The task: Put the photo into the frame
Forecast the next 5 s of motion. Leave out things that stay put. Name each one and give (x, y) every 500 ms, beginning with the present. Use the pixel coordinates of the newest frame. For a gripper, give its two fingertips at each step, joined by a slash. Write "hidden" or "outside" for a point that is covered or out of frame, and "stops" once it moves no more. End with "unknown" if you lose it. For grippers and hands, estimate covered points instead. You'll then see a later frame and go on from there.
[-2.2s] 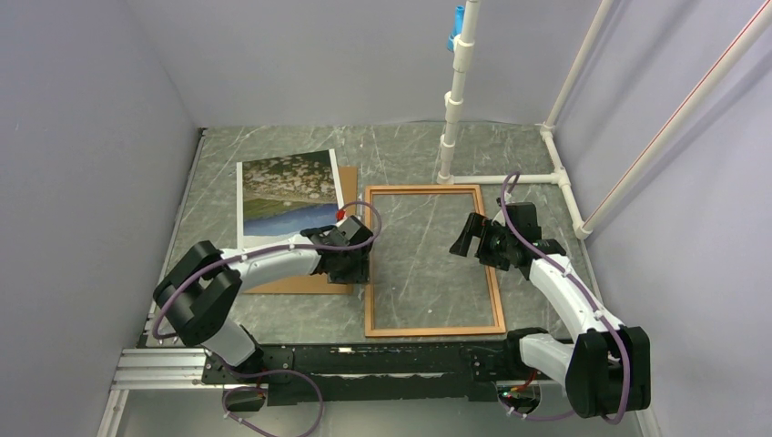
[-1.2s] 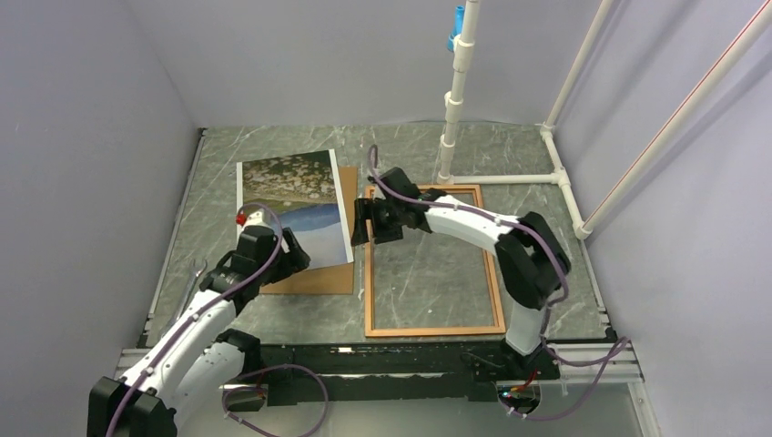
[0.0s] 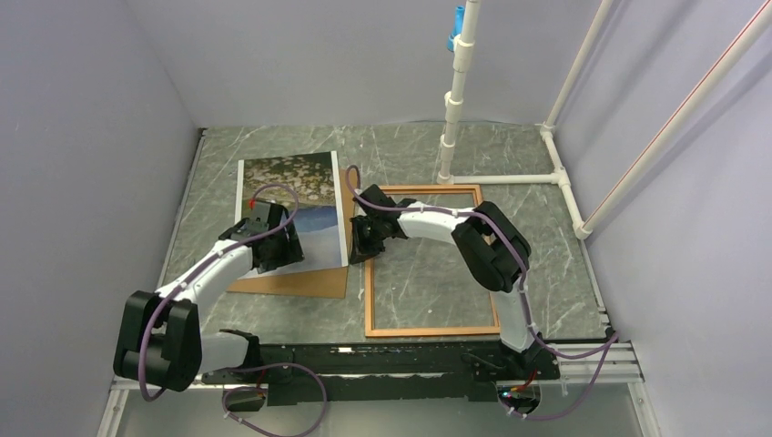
robot's right gripper: (351, 262)/(351, 262) (346, 261)/(359, 262) (338, 254)/(351, 257) (336, 256)/(346, 259) (340, 257)/(351, 259) (341, 259)/(346, 260) (340, 262)/(346, 263) (342, 267)/(347, 269) (345, 268)/(346, 268) (352, 260)/(352, 260) (345, 259)/(357, 262)

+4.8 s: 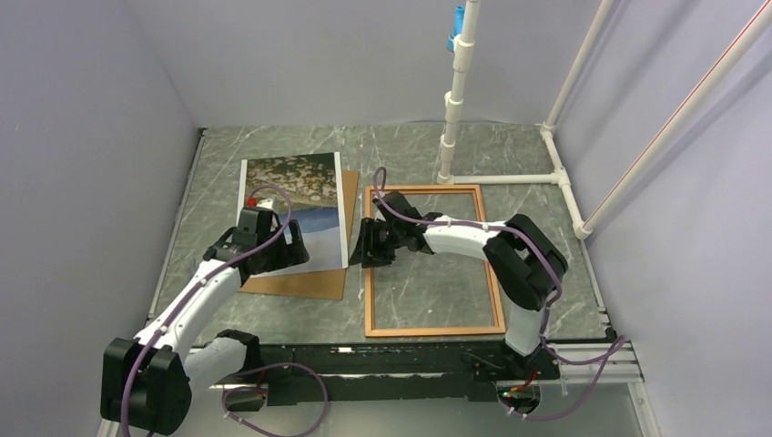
landscape photo: (289, 215) (289, 215) (289, 215) (327, 241) (349, 266) (349, 266) (357, 256) (382, 229) (438, 182) (450, 205) (420, 241)
robot's left gripper: (277, 264)/(307, 256) (281, 261)/(310, 252) (281, 261)/(309, 251) (286, 265)/(313, 255) (298, 264)/(324, 255) (315, 267)/(345, 263) stops
robot's right gripper: (350, 262)/(361, 265) (345, 264)/(352, 265) (345, 266)/(346, 266) (382, 279)/(382, 279) (410, 299)/(439, 301) (406, 274)/(428, 281) (391, 265)/(403, 272) (393, 264)/(393, 264) (453, 197)/(454, 197) (459, 223)/(459, 223) (401, 261)/(401, 261)

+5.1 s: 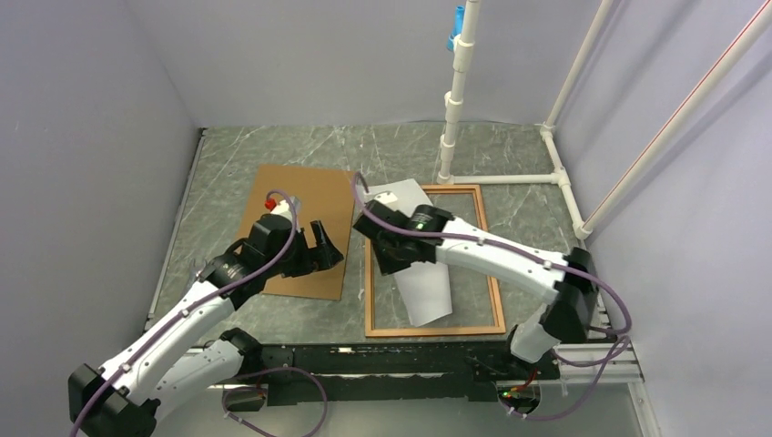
landscape photo: (413, 250) (418, 254) (426, 256) (411, 254) (401, 254) (401, 254) (401, 254) (403, 251) (410, 252) (419, 258) (427, 260)
robot's left gripper: (311, 262)/(341, 255) (299, 261)/(329, 251) (307, 262)/(337, 253) (306, 263)/(336, 253) (302, 269)/(329, 257) (324, 275)/(343, 264) (348, 283)/(362, 275) (362, 273)/(362, 273) (366, 266)/(366, 266) (376, 274)/(376, 274) (376, 273)/(376, 273)
robot's right gripper: (388, 267)/(388, 267) (385, 268)/(386, 268) (425, 274)/(426, 274) (380, 267)/(380, 267) (348, 274)/(380, 266) (390, 268)/(421, 271) (406, 256)/(435, 261) (409, 254)/(439, 260) (415, 251)/(446, 256) (421, 249)/(452, 254) (422, 248)/(455, 253)

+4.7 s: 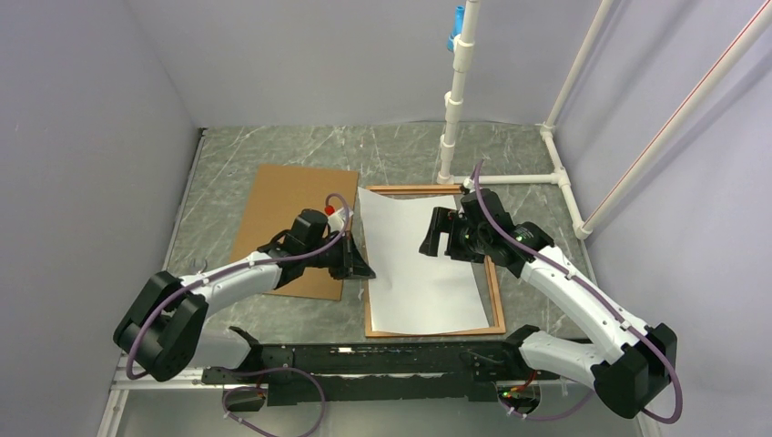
landscape photo: (421, 262) (430, 259) (436, 257) (435, 258) (433, 258) (432, 258) (433, 258) (437, 258) stops
robot's left gripper: (374, 275)/(374, 275) (384, 269)/(384, 269) (392, 268)/(392, 268) (373, 265)/(402, 267) (352, 251)/(385, 254) (319, 274)/(351, 272) (353, 276)/(373, 276) (370, 277)/(382, 277) (378, 276)/(390, 278) (369, 271)/(396, 273) (320, 251)/(347, 245)
robot's right gripper: (422, 248)/(453, 253) (424, 247)/(457, 252) (428, 245)/(461, 250) (427, 246)/(460, 251) (425, 246)/(458, 251) (416, 255)/(448, 261) (416, 256)/(447, 261) (416, 255)/(447, 260) (416, 255)/(448, 260) (416, 256)/(447, 261) (373, 279)/(406, 274)

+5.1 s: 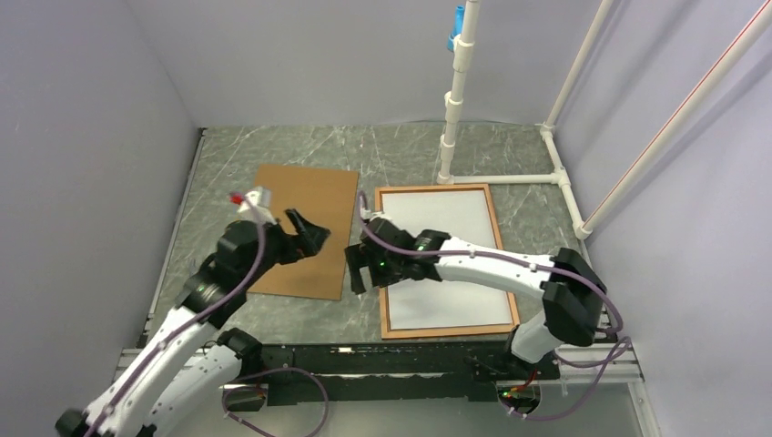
brown backing board: (294, 231) (294, 231) (294, 229) (294, 226) (294, 226) (294, 226) (294, 226) (294, 226) (307, 220) (321, 229) (329, 236)
robot's left gripper: (300, 237)/(327, 230) (251, 238)/(279, 226) (261, 244)/(293, 232) (265, 245)/(299, 233) (259, 229)/(294, 215) (227, 225)/(257, 205) (229, 265)/(255, 243) (233, 263)/(257, 242) (244, 247)/(266, 232) (258, 253)/(280, 239) (269, 273)/(293, 260)
robot's right gripper: (353, 286)/(387, 277) (311, 306)/(343, 286) (330, 298)/(361, 281) (339, 288)/(371, 275) (340, 282)/(371, 271) (340, 280)/(371, 270) (339, 271)/(369, 266) (329, 265)/(358, 263) (326, 262)/(354, 263) (338, 269)/(367, 271) (351, 266)/(382, 267)

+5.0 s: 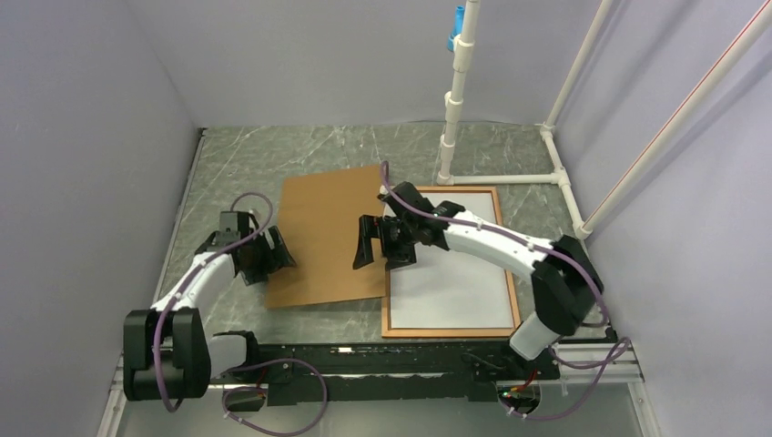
brown backing board: (329, 237) (343, 251) (351, 260) (356, 254) (351, 241) (375, 216) (367, 225) (371, 231) (367, 243) (349, 241) (334, 237)
robot's left gripper: (271, 277)/(296, 264) (287, 300)/(314, 285) (288, 272)/(315, 256) (297, 291)/(322, 275) (301, 285)/(325, 270) (303, 266)/(328, 254) (312, 260)/(339, 250) (312, 254)/(338, 245) (308, 246)/(330, 236) (311, 240)/(329, 230) (304, 248)/(325, 236)
robot's right gripper: (353, 266)/(383, 268) (385, 288)/(415, 287) (400, 271)/(427, 277) (392, 279)/(406, 284) (392, 260)/(392, 260) (402, 235)/(402, 235) (385, 238)/(386, 238) (381, 238)/(382, 238) (355, 261)/(378, 251) (336, 276)/(371, 260) (361, 256)/(390, 249)

